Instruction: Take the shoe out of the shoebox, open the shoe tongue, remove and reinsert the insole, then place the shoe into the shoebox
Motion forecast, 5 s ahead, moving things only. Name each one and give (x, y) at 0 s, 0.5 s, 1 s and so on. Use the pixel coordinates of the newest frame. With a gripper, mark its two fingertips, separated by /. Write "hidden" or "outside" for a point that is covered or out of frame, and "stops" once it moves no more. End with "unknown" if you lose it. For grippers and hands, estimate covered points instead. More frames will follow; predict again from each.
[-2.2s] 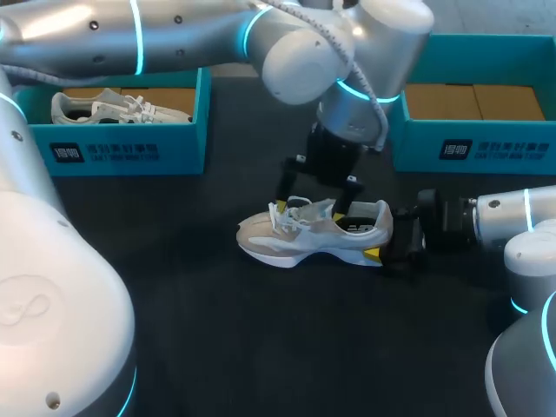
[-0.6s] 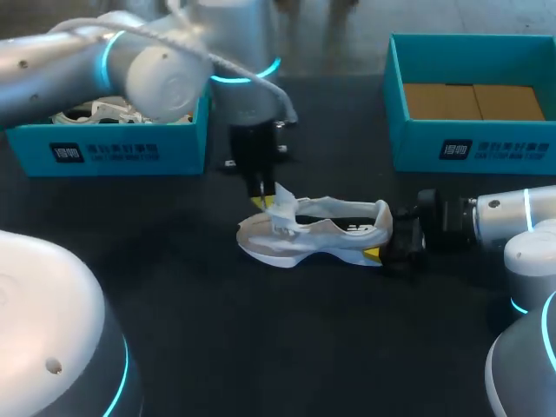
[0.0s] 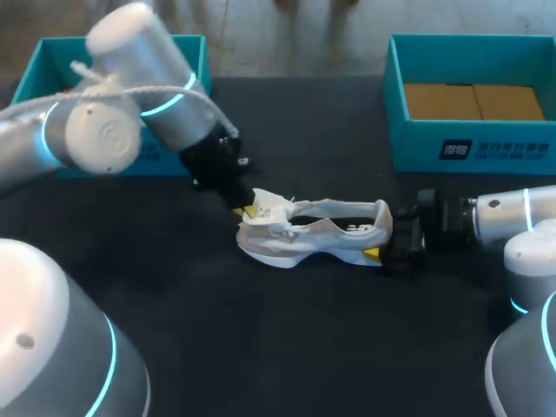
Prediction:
robot's left gripper: (251, 212)/(253, 212) (245, 213)/(246, 213) (237, 209)/(249, 200) (230, 192)/(259, 185) (259, 172)/(266, 175) (275, 150)/(275, 150) (279, 151)/(279, 151) (304, 158)/(304, 159) (327, 174)/(327, 174) (337, 200)/(336, 200) (333, 218)/(333, 219)

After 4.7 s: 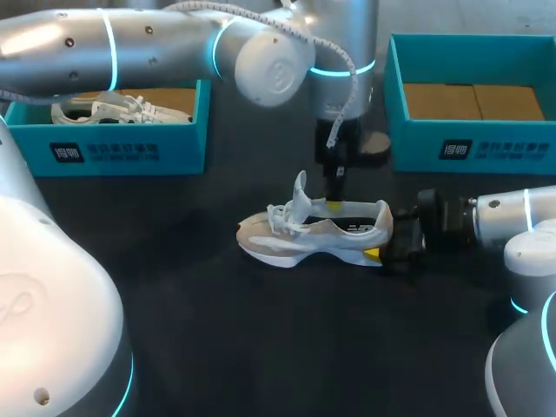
blue and black insole: (320, 231) (320, 231) (320, 231) (320, 231) (320, 231) (320, 231) (321, 230) (321, 228) (321, 226) (321, 222) (321, 220)
robot's left gripper: (335, 207)/(335, 207) (332, 228)/(332, 229) (324, 240)/(324, 240) (324, 246)/(324, 246) (326, 244)/(325, 246) (329, 233)/(328, 246) (330, 223)/(329, 236) (333, 219)/(331, 227) (333, 219)/(332, 222) (328, 209)/(328, 211) (326, 207)/(325, 209)

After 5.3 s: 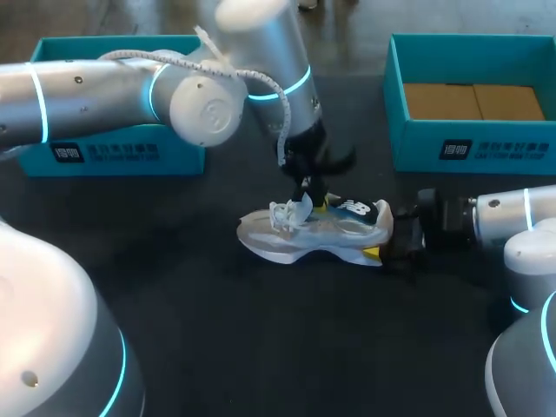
robot's left gripper: (323, 208)/(322, 209) (329, 200)/(325, 215) (332, 194)/(326, 210) (335, 199)/(329, 218) (339, 203)/(333, 223) (346, 206)/(342, 220) (354, 211)/(353, 212) (349, 202)/(348, 203) (346, 187)/(346, 187) (345, 189)/(345, 191) (351, 184)/(338, 219)

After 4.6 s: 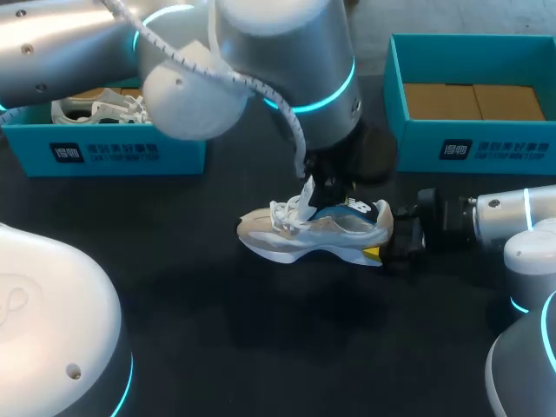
robot's left gripper: (346, 190)/(344, 196) (352, 182)/(338, 224) (351, 190)/(339, 229) (349, 201)/(342, 227) (349, 198)/(342, 225) (352, 196)/(345, 220) (355, 193)/(348, 215) (356, 193)/(350, 213) (354, 197)/(351, 207) (355, 201)/(354, 204) (360, 202)/(359, 205)

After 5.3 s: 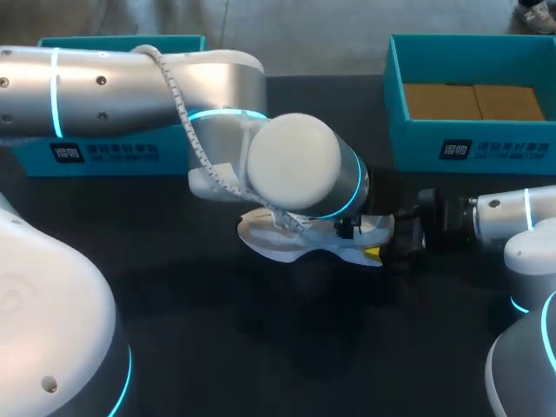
blue and black insole: hidden (334, 208) (351, 181) (357, 163) (373, 140) (372, 133) (382, 121) (389, 96) (381, 59) (374, 22) (345, 17)
robot's left gripper: (361, 198)/(361, 201) (375, 185)/(375, 188) (387, 160)/(387, 163) (389, 131)/(390, 134) (408, 102)/(408, 105) (406, 100)/(406, 103) (406, 77)/(407, 79) (412, 37)/(412, 39) outside outside outside

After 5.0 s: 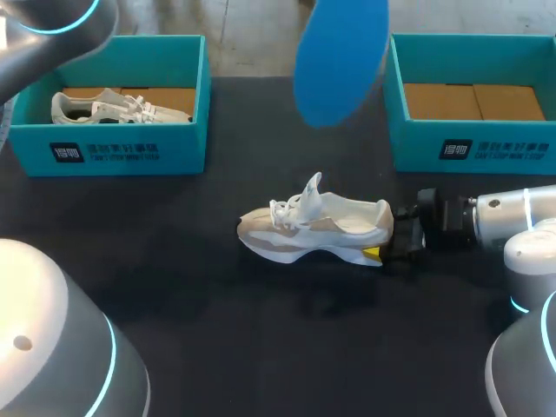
blue and black insole: (345, 17) (337, 19) (336, 17) stops
robot's right gripper: (364, 251)/(369, 223) (364, 251)/(369, 223) (364, 251)/(369, 223) (368, 252)/(376, 220) (387, 256)/(393, 222) (408, 253)/(413, 218) (414, 246)/(419, 209) (397, 239)/(405, 201) (384, 236)/(392, 198) (383, 236)/(391, 197) (375, 226)/(381, 187)

